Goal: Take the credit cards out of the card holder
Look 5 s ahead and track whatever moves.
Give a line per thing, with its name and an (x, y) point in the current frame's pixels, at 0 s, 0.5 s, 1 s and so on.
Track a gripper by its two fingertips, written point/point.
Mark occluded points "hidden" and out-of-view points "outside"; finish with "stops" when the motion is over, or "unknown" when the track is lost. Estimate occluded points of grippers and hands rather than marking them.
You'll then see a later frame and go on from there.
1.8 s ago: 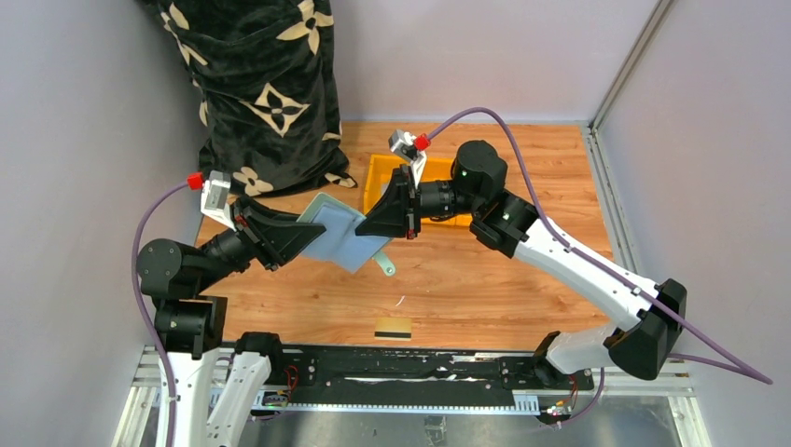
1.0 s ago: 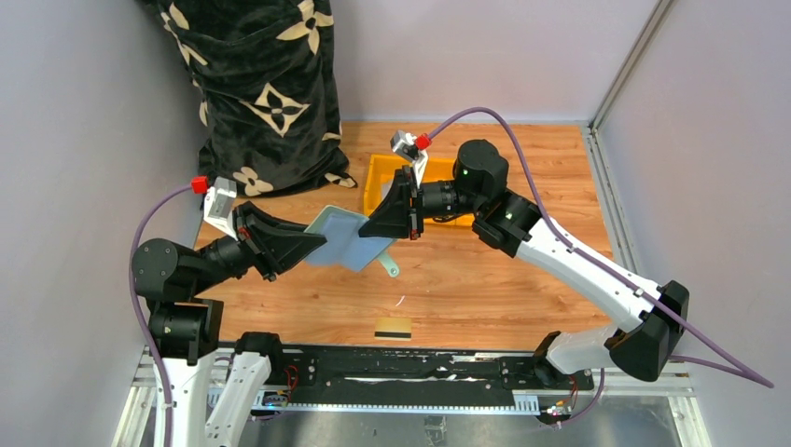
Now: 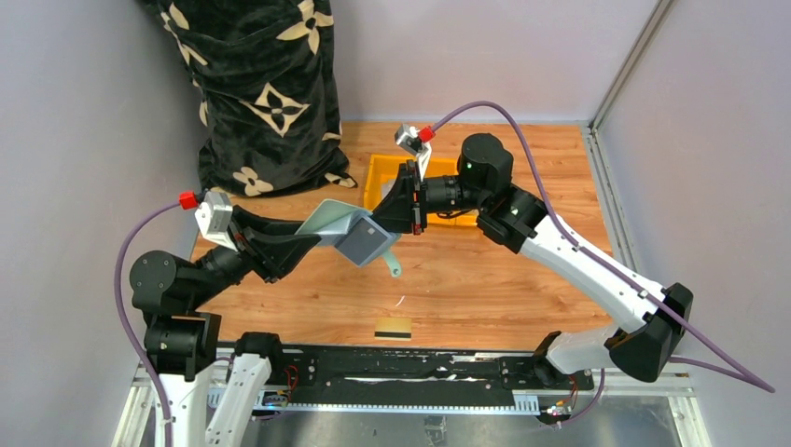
pale green card holder: (350, 232) (344, 225) (343, 228) (342, 226) (341, 214) (342, 211) (341, 211) (340, 211) (335, 212) (341, 216) (347, 223)
robot's left gripper: (311, 224)/(319, 234) (308, 219)/(310, 222) (311, 221)/(318, 232) (314, 223)/(314, 224) (315, 209)/(315, 209) (313, 210)/(313, 210) (313, 212)/(313, 212) (312, 213)/(312, 213) (313, 213)/(313, 213) stops
robot's right gripper: (362, 226)/(362, 226) (359, 226)/(359, 226) (360, 228)/(360, 228) (357, 231)/(357, 231) (369, 254)/(366, 238) (375, 246)/(374, 238) (373, 233)/(373, 231) (371, 230)/(369, 216) (352, 216)/(350, 196) (335, 212)/(337, 193) (345, 210)/(345, 210)

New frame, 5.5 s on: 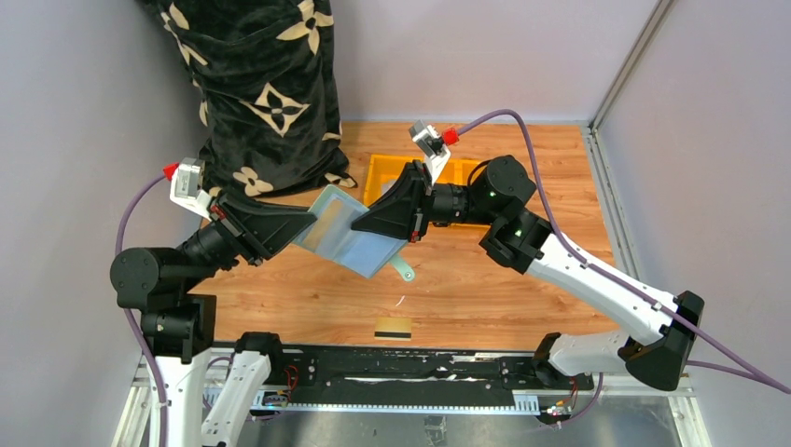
robot's left gripper: (313, 211)/(313, 214) (316, 220)/(316, 220) (316, 227)/(317, 229) (320, 233)/(321, 240) (324, 242)/(324, 242) (320, 237)/(320, 237) (319, 237)/(319, 237) (319, 235)/(319, 235) (322, 233)/(322, 233) (330, 237)/(332, 242) (336, 252)/(337, 257)
robot's right gripper: (351, 222)/(351, 222) (354, 227)/(354, 227) (354, 235)/(354, 235) (355, 238)/(355, 238) (352, 236)/(351, 235) (376, 259)/(363, 226) (392, 261)/(381, 226) (381, 228)/(380, 196) (359, 231)/(357, 223) (359, 242)/(359, 242) (353, 242)/(353, 242)

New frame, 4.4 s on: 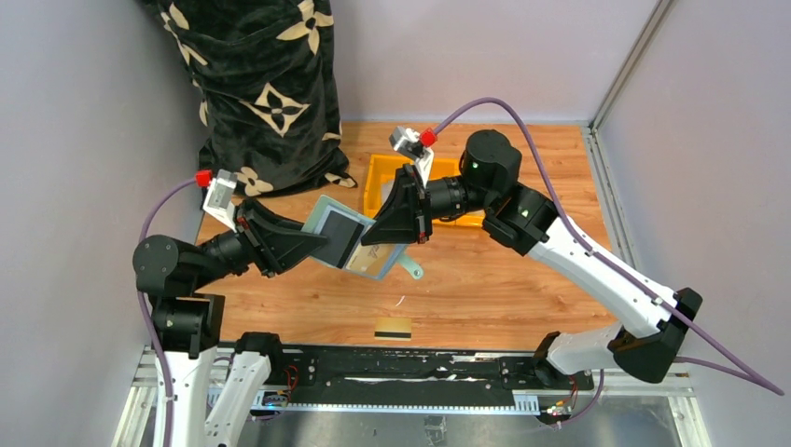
pale green card holder: (353, 237) (352, 245) (350, 250) (346, 243) (342, 231) (340, 227) (340, 228) (339, 229) (339, 229) (336, 224) (335, 222)
robot's left gripper: (325, 230)/(327, 237) (335, 250)/(336, 254) (336, 256)/(336, 256) (336, 249)/(336, 250) (333, 233)/(333, 233) (332, 232)/(332, 232) (332, 231)/(332, 231) (331, 235)/(331, 235) (330, 235)/(330, 235) (328, 229)/(328, 229) (328, 227)/(328, 227)
robot's right gripper: (361, 239)/(361, 239) (357, 247)/(357, 246) (354, 246)/(354, 246) (372, 226)/(378, 204) (361, 232)/(362, 217) (350, 237)/(350, 227) (338, 242)/(338, 241) (343, 238)/(343, 238) (357, 232)/(357, 232) (364, 231)/(362, 227) (343, 234)/(342, 229)

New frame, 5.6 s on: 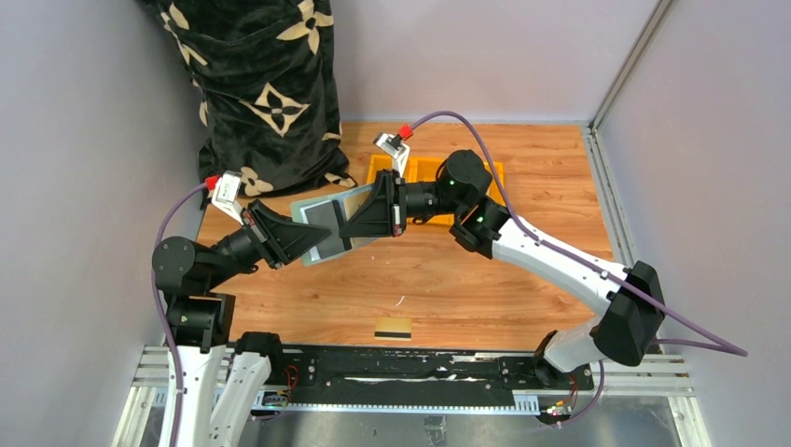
pale green card holder: (336, 223) (334, 224) (333, 224) (332, 223) (333, 225) (337, 233) (341, 242) (345, 253) (347, 262) (347, 243) (347, 231)
black credit card: (328, 228) (363, 205) (410, 186) (435, 182) (429, 191) (432, 197) (434, 201) hidden hidden hidden (434, 201)
robot's left gripper: (328, 228)/(328, 228) (327, 227)/(327, 227) (328, 227)/(328, 227) (327, 227)/(327, 227) (327, 228)/(327, 228) (327, 230)/(327, 230) (333, 252)/(333, 252) (336, 264)/(336, 264) (335, 267)/(335, 267) (331, 255)/(334, 270) (328, 247)/(329, 250)
robot's right gripper: (340, 231)/(340, 231) (360, 223)/(360, 223) (436, 171)/(436, 171) (441, 181)/(441, 181) (429, 195)/(429, 195) (421, 171)/(441, 172) (378, 175)/(385, 148) (340, 250)/(334, 222) (331, 253)/(330, 250) (344, 215)/(344, 215) (345, 208)/(345, 208)

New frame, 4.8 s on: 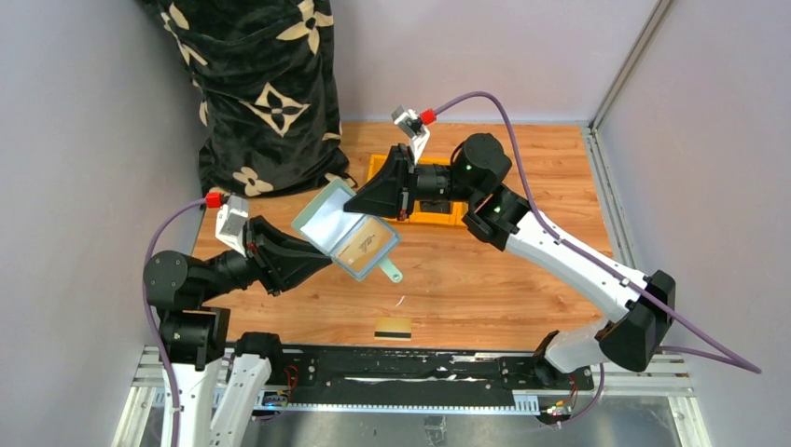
pale green card holder: (346, 230) (348, 233) (351, 239) (349, 241) (347, 242) (344, 253) (344, 262) (345, 263) (349, 253) (341, 245) (343, 252)
robot's left gripper: (329, 249)/(331, 256) (328, 246)/(329, 247) (331, 249)/(331, 249) (331, 261)/(331, 261) (328, 253)/(332, 269) (327, 251)/(328, 253) (328, 254)/(328, 254) (334, 269)/(334, 269) (326, 252)/(334, 276) (328, 247)/(331, 257) (328, 260)/(328, 260)
robot's right gripper: (343, 205)/(343, 205) (347, 213)/(347, 213) (353, 239)/(351, 226) (342, 249)/(341, 246) (341, 237)/(341, 237) (334, 247)/(334, 245) (341, 257)/(340, 242) (340, 273)/(339, 266) (344, 253)/(344, 253) (343, 238)/(343, 238) (345, 240)/(345, 232)

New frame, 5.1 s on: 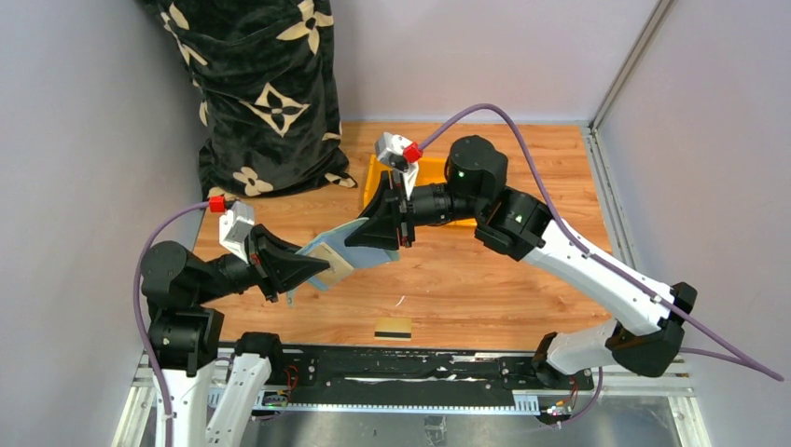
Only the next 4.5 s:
pale green card holder: (344, 253) (346, 242) (345, 224) (343, 223) (341, 221) (339, 217) stops
robot's left gripper: (328, 261)/(329, 261) (323, 246)/(332, 267) (322, 238)/(327, 249) (319, 230)/(321, 239) (315, 222)/(316, 231) (314, 219)/(315, 224) (312, 213)/(312, 213) (313, 217)/(313, 218) stops
robot's right gripper: (345, 241)/(345, 235) (352, 238)/(352, 238) (353, 221)/(353, 221) (353, 221)/(353, 221) (350, 219)/(350, 219) (346, 219)/(346, 219) (350, 216)/(351, 207) (370, 193)/(374, 185) (343, 232)/(344, 225) (334, 238)/(335, 231)

